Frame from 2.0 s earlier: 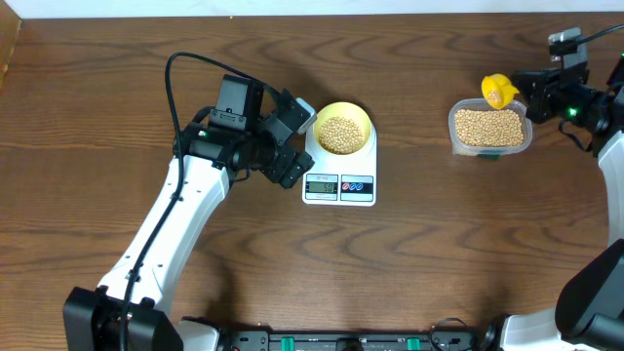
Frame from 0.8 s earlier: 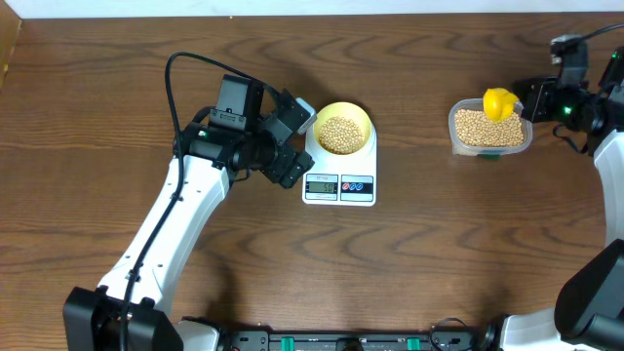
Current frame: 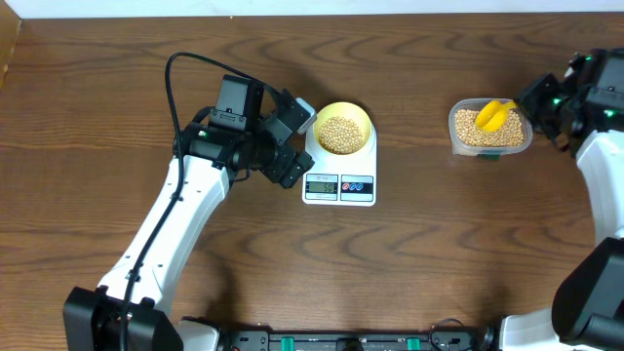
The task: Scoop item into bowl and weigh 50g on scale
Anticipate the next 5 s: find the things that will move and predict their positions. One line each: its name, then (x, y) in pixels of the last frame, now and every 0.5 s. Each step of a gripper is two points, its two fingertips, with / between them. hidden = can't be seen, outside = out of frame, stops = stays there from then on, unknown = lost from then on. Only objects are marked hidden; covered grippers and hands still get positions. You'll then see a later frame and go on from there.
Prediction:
yellow measuring scoop: (497, 114) (491, 124) (493, 125) (494, 125) (494, 127) (494, 130) (494, 132) (493, 134) stops
robot's right gripper: (519, 96)/(519, 96) (513, 106)/(513, 106) (507, 98)/(519, 112) (499, 95)/(524, 120) (489, 109)/(520, 137) (487, 114)/(523, 139) (485, 124)/(525, 143) (485, 131)/(528, 144) (486, 136)/(532, 142) (480, 141)/(527, 141) (483, 141)/(534, 134)

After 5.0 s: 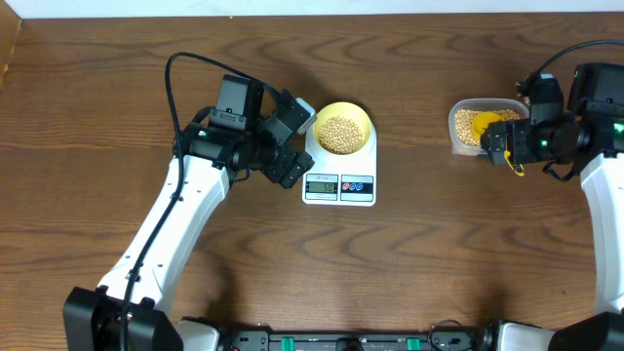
robot's left gripper: (283, 136)/(311, 164) (283, 136)/(311, 164) (283, 136)/(311, 164) (283, 136)/(311, 164) (283, 136)/(311, 164) (283, 136)/(311, 164) (283, 136)/(311, 164) (296, 135)/(326, 160) (303, 140)/(339, 159) stops
robot's right gripper: (483, 141)/(534, 134) (500, 135)/(555, 130) (505, 122)/(562, 117) stops

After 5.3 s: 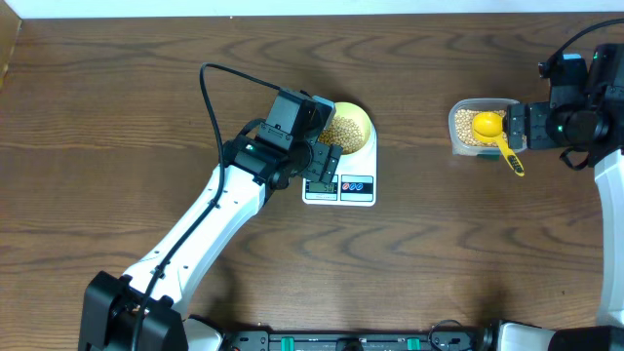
robot's left gripper: (300, 141)/(337, 158) (300, 141)/(337, 157) (300, 141)/(337, 157) (297, 146)/(334, 162) (279, 162)/(317, 179) (259, 174)/(299, 191) (237, 186)/(279, 199) (222, 185)/(265, 194) (213, 192)/(256, 198) (201, 196)/(244, 198) (193, 196)/(237, 199)

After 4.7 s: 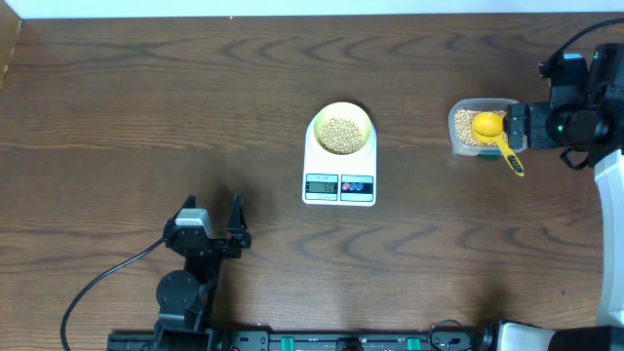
robot's left gripper: (195, 197)/(238, 198) (189, 196)/(233, 198) (179, 199)/(223, 196) (170, 194)/(215, 190) (172, 202)/(213, 193) stops

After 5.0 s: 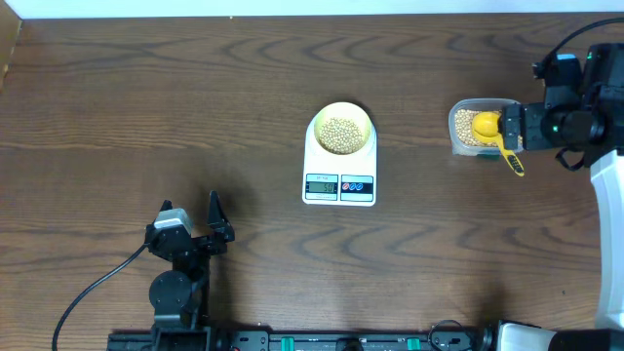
robot's right gripper: (499, 123)/(556, 117) (498, 108)/(558, 100) (488, 126)/(548, 119) (478, 150)/(537, 143) (473, 172)/(531, 166) (475, 182)/(533, 179) (473, 193)/(531, 189) (475, 197)/(533, 194) stops

